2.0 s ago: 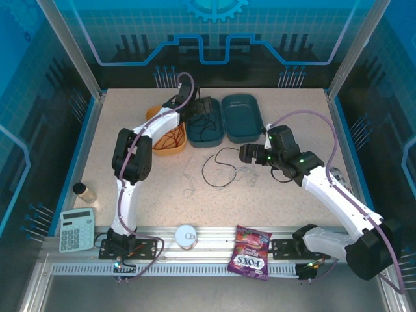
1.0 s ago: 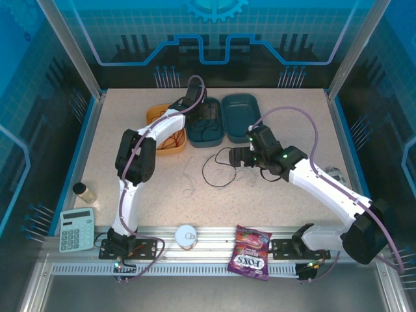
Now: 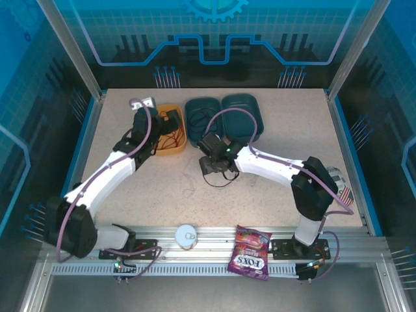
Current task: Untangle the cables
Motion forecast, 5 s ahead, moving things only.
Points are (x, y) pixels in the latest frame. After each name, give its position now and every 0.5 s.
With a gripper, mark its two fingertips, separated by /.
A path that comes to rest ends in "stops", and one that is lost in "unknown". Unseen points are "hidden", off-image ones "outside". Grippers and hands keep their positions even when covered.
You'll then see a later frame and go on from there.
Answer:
black cable: (220, 167) (220, 167) (220, 167) (221, 167) (219, 167) (217, 164) (215, 161) (215, 153) (215, 144) (215, 140) (218, 137)
robot's left gripper: (150, 120)/(173, 114) (138, 144)/(160, 135) (139, 154)/(159, 144) (140, 155)/(160, 146) (144, 156)/(164, 148) (152, 155)/(172, 149) (152, 155)/(172, 149) (152, 155)/(172, 149) (161, 152)/(179, 148) (184, 150)/(195, 151) (182, 151)/(196, 151)
robot's right gripper: (207, 166)/(221, 162) (206, 163)/(217, 162) (201, 163)/(212, 163) (202, 162)/(204, 162) (199, 159)/(199, 159) (194, 149)/(195, 149) (201, 136)/(202, 135) (204, 126)/(205, 125) (201, 104)/(202, 104) (199, 108)/(200, 108) (202, 98)/(203, 97)

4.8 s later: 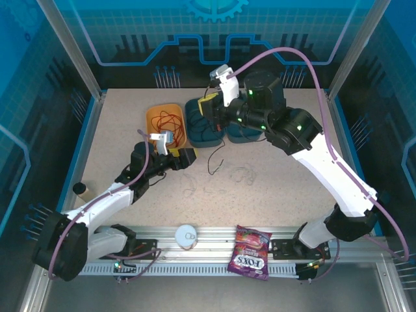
black cable: (216, 139) (219, 132) (218, 120) (227, 143) (227, 156) (224, 139) (217, 124) (210, 110) (206, 110) (206, 120) (206, 122)
robot's left gripper: (183, 150)/(196, 151) (186, 157)/(199, 158) (193, 163)/(205, 165) (191, 162)/(205, 164) (190, 162)/(204, 164) (172, 155)/(191, 154) (149, 157)/(170, 153) (148, 160)/(169, 156) stops
robot's right gripper: (200, 104)/(201, 103) (204, 89)/(206, 88) (215, 75)/(216, 74) (221, 104)/(222, 104) (217, 120)/(218, 120) (216, 101)/(217, 100) (201, 80)/(202, 80) (196, 64)/(197, 64) (203, 76)/(204, 76) (203, 96)/(203, 96) (198, 109)/(199, 108)

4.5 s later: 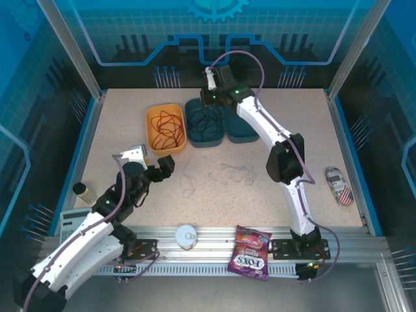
robot's left gripper: (148, 160)/(169, 156) (149, 161)/(170, 157) (149, 161)/(170, 157) (149, 161)/(171, 157) (150, 161)/(171, 157) (151, 162)/(172, 158) (153, 165)/(173, 160) (164, 167)/(184, 164) (180, 164)/(199, 160) stops
robot's right gripper: (203, 96)/(203, 96) (198, 109)/(199, 109) (193, 121)/(195, 120) (195, 125)/(198, 124) (196, 123)/(206, 120) (201, 110)/(213, 106) (199, 126)/(209, 122) (227, 151)/(238, 148) (236, 176)/(246, 175) (233, 183)/(239, 182) (234, 180)/(234, 180)

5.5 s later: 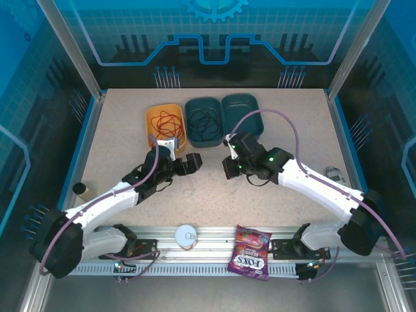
thin white cable: (234, 174) (226, 171) (221, 166) (218, 164) (221, 159) (225, 155) (228, 156) (231, 156) (235, 151) (239, 145) (243, 143)
thin white cable: (231, 175) (224, 174) (219, 168) (216, 167) (211, 165) (205, 164) (201, 165) (196, 167) (191, 170) (183, 166) (175, 164)
robot's left gripper: (181, 160)/(200, 157) (188, 158)/(204, 160) (200, 169)/(210, 173) (210, 166)/(218, 171) (216, 162)/(217, 162) (198, 162)/(198, 162) (186, 167)/(186, 167) (183, 169)/(183, 169) (178, 170)/(180, 170) (162, 173)/(170, 171) (148, 176)/(156, 170)
robot's right gripper: (226, 165)/(226, 165) (221, 158)/(221, 158) (222, 146)/(222, 146) (219, 144)/(219, 144) (223, 142)/(223, 141) (260, 135)/(260, 135) (275, 135)/(275, 135) (277, 127)/(278, 127) (293, 123)/(293, 123) (303, 119)/(303, 119) (308, 120)/(308, 120)

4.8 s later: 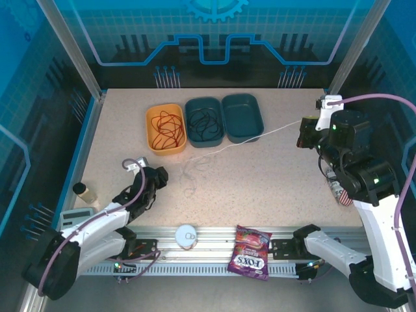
thin white cable: (242, 142) (244, 143) (245, 142) (246, 142) (245, 148) (238, 156) (239, 157) (244, 156) (245, 157) (238, 158) (229, 160)
thin white cable: (179, 164) (168, 164) (162, 164) (156, 162) (158, 157) (171, 157) (193, 161) (207, 166) (210, 165) (211, 163) (212, 161)
robot's left gripper: (153, 175)/(161, 170) (145, 177)/(152, 170) (140, 180)/(146, 169) (136, 181)/(141, 165) (139, 167)/(141, 161) (151, 149)/(152, 148) (183, 155)/(187, 155) (200, 163)/(204, 165) (202, 166)/(206, 170) (199, 166)/(203, 170) (202, 159)/(202, 159)
robot's right gripper: (306, 119)/(307, 119) (310, 121)/(311, 121) (313, 122)/(314, 122) (317, 124)/(318, 124) (311, 127)/(311, 127) (282, 140)/(282, 140) (281, 135)/(281, 135) (296, 133)/(296, 133) (299, 132)/(299, 132) (296, 133)/(296, 133) (296, 135)/(297, 135)

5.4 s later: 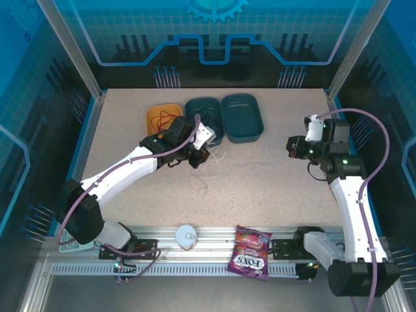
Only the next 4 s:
thin white cable: (222, 161) (220, 158) (223, 156) (225, 155) (230, 151) (236, 142) (227, 136) (240, 129) (268, 124)
thin white cable: (213, 159) (216, 159) (220, 158) (222, 157) (227, 155) (234, 152) (224, 152) (215, 145) (197, 155)
robot's left gripper: (207, 155)/(208, 155) (212, 160)/(213, 160) (217, 156)/(218, 156) (220, 159)/(220, 159) (211, 153)/(213, 155) (203, 157)/(212, 164) (209, 150)/(219, 159) (211, 149)/(212, 149) (191, 153)/(192, 153)
robot's right gripper: (288, 142)/(288, 142) (256, 152)/(262, 152) (233, 156)/(239, 153) (226, 153)/(229, 150) (237, 147)/(238, 147) (244, 127)/(244, 127) (232, 122)/(232, 122) (242, 120)/(243, 119) (297, 108)/(297, 108)

